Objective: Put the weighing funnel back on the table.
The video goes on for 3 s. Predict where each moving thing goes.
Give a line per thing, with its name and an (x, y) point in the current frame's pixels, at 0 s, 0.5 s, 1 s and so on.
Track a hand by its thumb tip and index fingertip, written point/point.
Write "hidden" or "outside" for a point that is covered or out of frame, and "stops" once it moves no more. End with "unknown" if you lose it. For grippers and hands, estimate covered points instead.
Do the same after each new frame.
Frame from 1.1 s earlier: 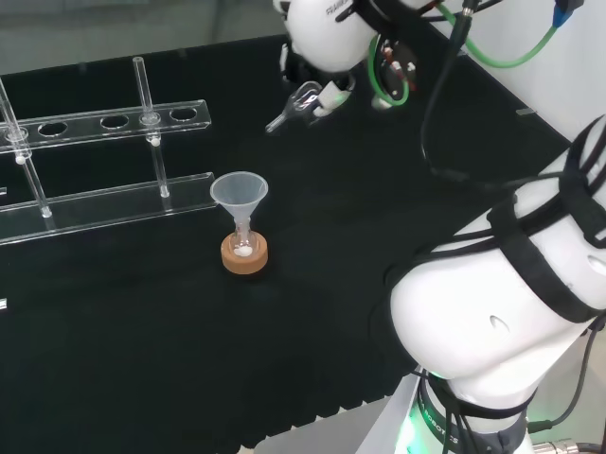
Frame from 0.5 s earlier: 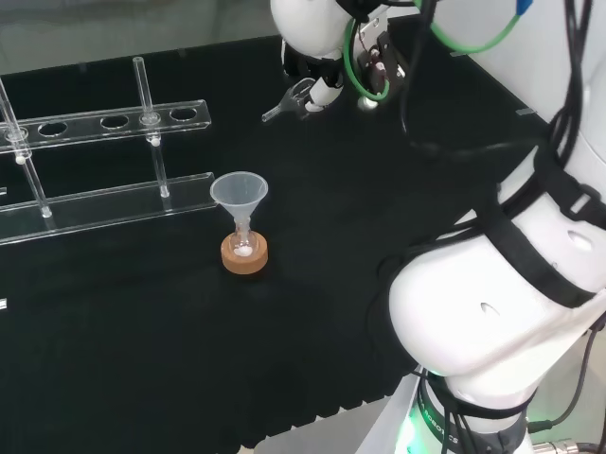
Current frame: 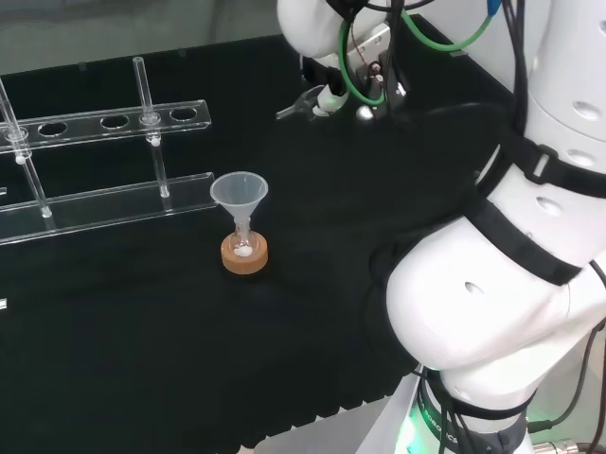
clear glass weighing funnel: (307, 103) (318, 124) (330, 145) (341, 166) (344, 180) stops
white robot hand: (319, 112)/(312, 89) (330, 131)/(323, 110) (341, 151)/(334, 132) (351, 171)/(345, 153) (354, 185)/(349, 168) (351, 182)/(348, 169) (350, 175)/(347, 166)

